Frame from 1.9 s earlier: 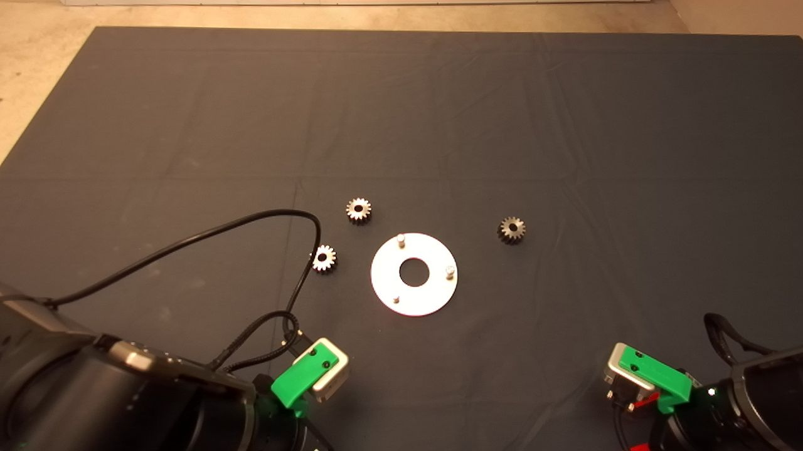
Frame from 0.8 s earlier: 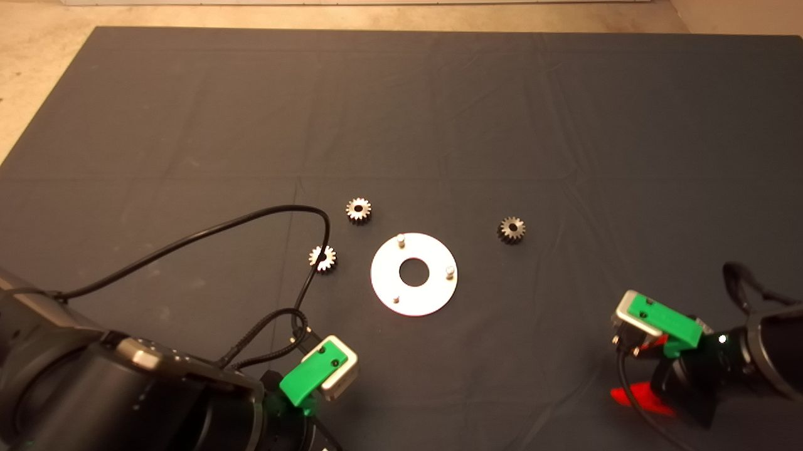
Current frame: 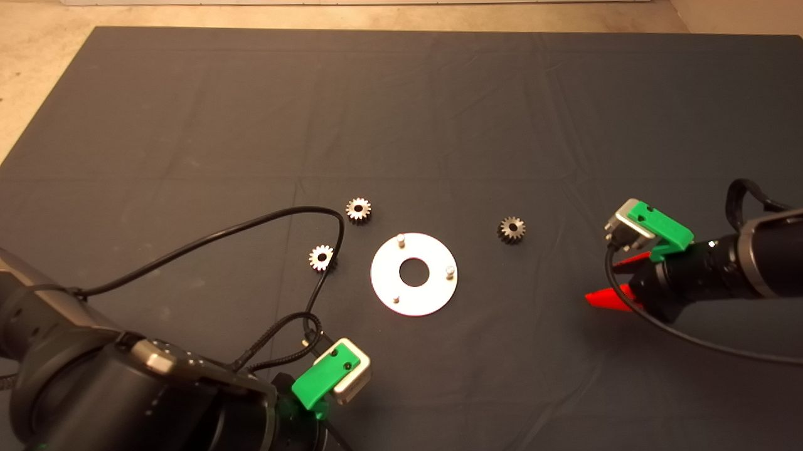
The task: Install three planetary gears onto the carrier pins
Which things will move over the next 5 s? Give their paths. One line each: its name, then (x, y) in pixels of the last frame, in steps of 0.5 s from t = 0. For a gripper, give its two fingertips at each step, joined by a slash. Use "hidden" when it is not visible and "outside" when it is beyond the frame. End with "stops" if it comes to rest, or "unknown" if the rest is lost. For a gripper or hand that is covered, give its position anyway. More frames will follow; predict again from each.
robot's right gripper: (592, 295)/(614, 271) (601, 287)/(624, 265) (623, 268)/(650, 245) (573, 258)/(594, 236) (517, 247)/(537, 225) (523, 244)/(541, 221) (521, 237)/(540, 215) (514, 236)/(532, 214) (504, 238)/(523, 217) (504, 247)/(522, 226) (506, 247)/(523, 226)

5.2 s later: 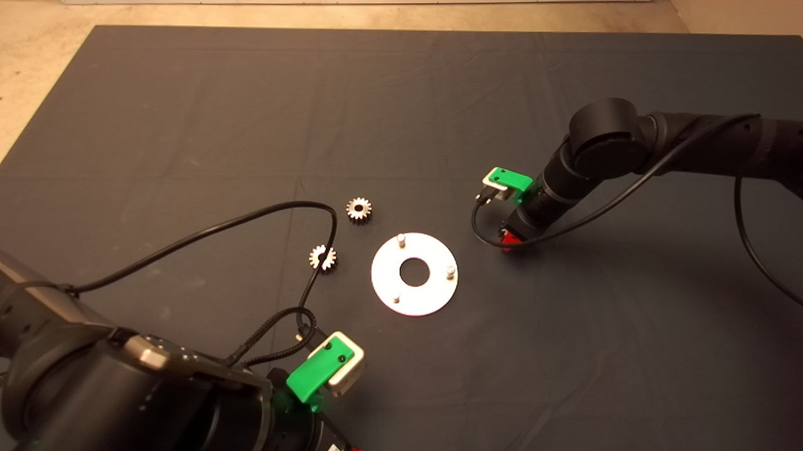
small metal gear: (512, 233) (512, 233) (512, 233) (512, 233) (513, 235) (521, 249) (531, 271) (528, 280) (492, 273) (468, 272) (463, 268)
robot's left gripper: (319, 418)/outside (319, 418)/outside (319, 418)/outside (319, 418)/outside (319, 418)/outside (319, 418)/outside (332, 411)/(366, 449) (353, 418)/outside stops
robot's right gripper: (507, 245)/(523, 226) (510, 241)/(522, 227) (510, 241)/(521, 228) (511, 240)/(521, 228) (512, 240)/(521, 229) (522, 249)/(531, 237) (532, 303)/(538, 285) (534, 293)/(541, 275) (496, 290)/(503, 272) (480, 286)/(487, 268) (471, 274)/(477, 256)

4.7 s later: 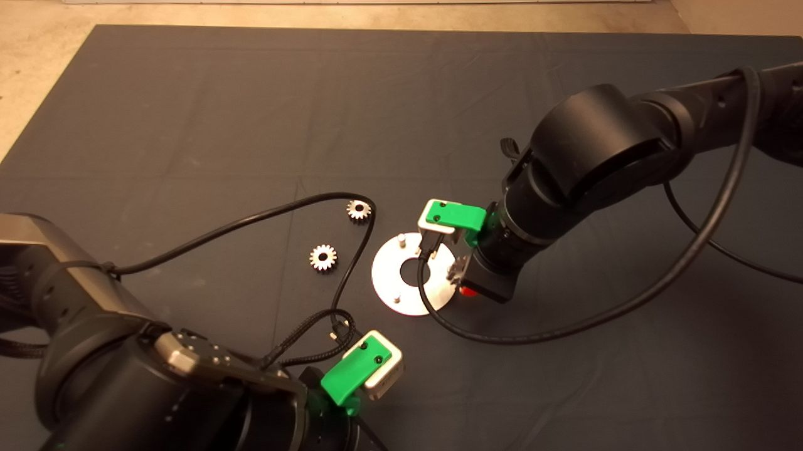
robot's right gripper: (468, 285)/(475, 266) (470, 280)/(476, 262) (456, 281)/(462, 264) (452, 273)/(458, 256) (452, 275)/(458, 259) stops

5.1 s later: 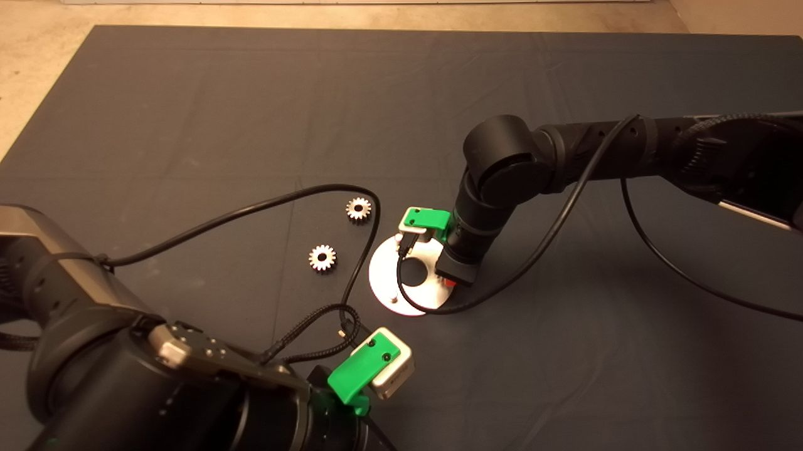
robot's left gripper: (368, 421)/outside (368, 420)/outside (367, 420)/outside (367, 420)/outside (360, 415)/outside (370, 415)/outside (361, 407)/(396, 449) (342, 358)/(370, 399) (284, 296)/(306, 333) (285, 289)/(308, 322) (303, 293)/(324, 325)
robot's right gripper: (448, 279)/(455, 261) (444, 283)/(454, 258) (468, 295)/(480, 261) (559, 324)/(577, 280) (623, 358)/(645, 319) (601, 394)/(616, 353) (623, 416)/(639, 376) (625, 423)/(639, 381) (622, 422)/(635, 380) (623, 430)/(635, 386) (623, 437)/(635, 393)

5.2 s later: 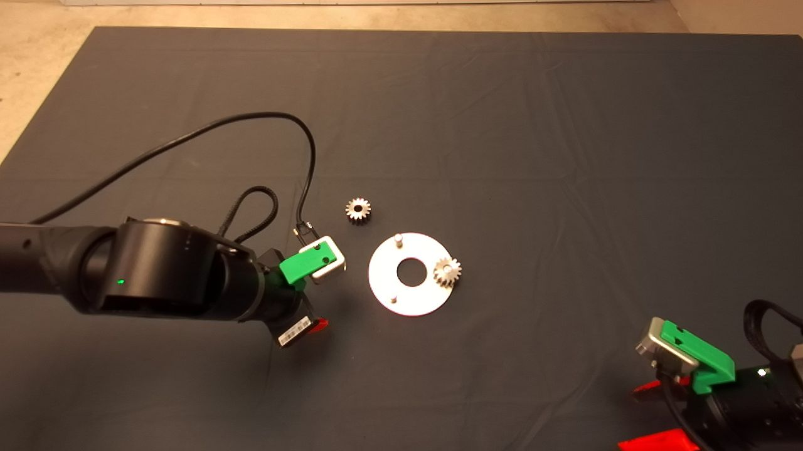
small metal gear: (322, 258) (322, 258) (322, 258) (322, 258) (322, 258) (324, 259) (325, 259) (326, 260) (327, 260) (330, 265) (334, 271)
robot's left gripper: (302, 287)/(322, 318) (300, 273)/(318, 303) (297, 262)/(315, 290) (300, 253)/(318, 280) (302, 247)/(320, 273) (316, 255)/(333, 281) (318, 258)/(334, 283) (321, 257)/(334, 276) (323, 257)/(333, 272) stops
robot's right gripper: (624, 439)/(635, 395) (624, 439)/(635, 395) (624, 445)/(635, 401) (624, 445)/(636, 401) (624, 445)/(636, 401) (624, 445)/(635, 401) (624, 445)/(635, 401) (624, 445)/(635, 401) (624, 445)/(635, 401) (624, 445)/(636, 401) (658, 447)/(675, 405)

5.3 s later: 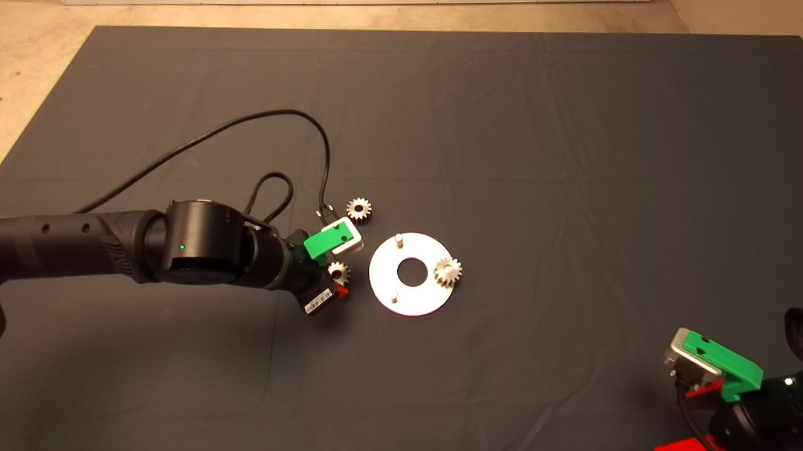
small metal gear: (336, 274) (362, 277) (379, 282) (383, 291) (383, 289) (389, 290) stops
robot's left gripper: (332, 271)/(339, 283) (363, 267)/(371, 280) (375, 283)/(383, 296) (379, 289)/(387, 302) (377, 285)/(385, 297) (384, 287)/(391, 299) stops
robot's right gripper: (662, 447)/(680, 405) (662, 446)/(680, 404) (661, 434)/(679, 393) (664, 434)/(684, 393) (668, 433)/(688, 394) stops

